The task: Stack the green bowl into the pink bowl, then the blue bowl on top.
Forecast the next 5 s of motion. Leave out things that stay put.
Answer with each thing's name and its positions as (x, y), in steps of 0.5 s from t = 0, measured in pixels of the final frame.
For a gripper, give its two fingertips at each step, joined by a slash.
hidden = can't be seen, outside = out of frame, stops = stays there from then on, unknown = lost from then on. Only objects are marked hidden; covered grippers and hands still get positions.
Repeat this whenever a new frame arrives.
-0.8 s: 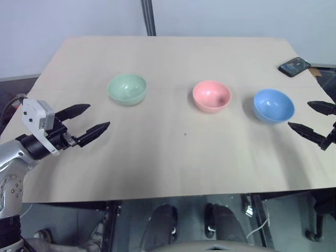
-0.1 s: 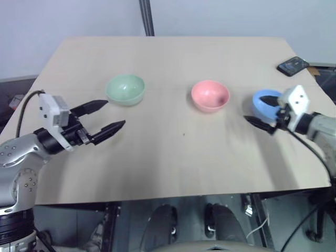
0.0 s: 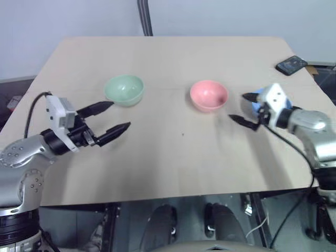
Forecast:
pink bowl: (211, 96) (203, 99) (196, 110) (194, 126) stops
green bowl: (125, 90) (125, 90) (125, 90) (125, 90) (125, 90) (124, 89) (188, 90) (193, 124) stops
blue bowl: (272, 106) (272, 106) (272, 106) (272, 106) (272, 106) (272, 106) (272, 106) (272, 106) (272, 104) (246, 94) (206, 106)
left gripper: (114, 102)/(131, 122) (114, 106)/(132, 126) (113, 108)/(132, 127) (111, 101)/(132, 118) (120, 93)/(137, 109) (134, 98)/(140, 101) (188, 108)/(194, 114) (197, 115)/(190, 145) (168, 115)/(171, 141) (148, 114)/(158, 138) (145, 115)/(156, 137)
right gripper: (242, 95)/(228, 115) (216, 107)/(208, 119) (194, 125)/(193, 131) (193, 126)/(191, 146) (212, 101)/(202, 127) (231, 84)/(213, 108) (249, 86)/(228, 106) (261, 91)/(239, 109) (261, 99)/(246, 111) (238, 101)/(228, 108) (204, 104)/(197, 121)

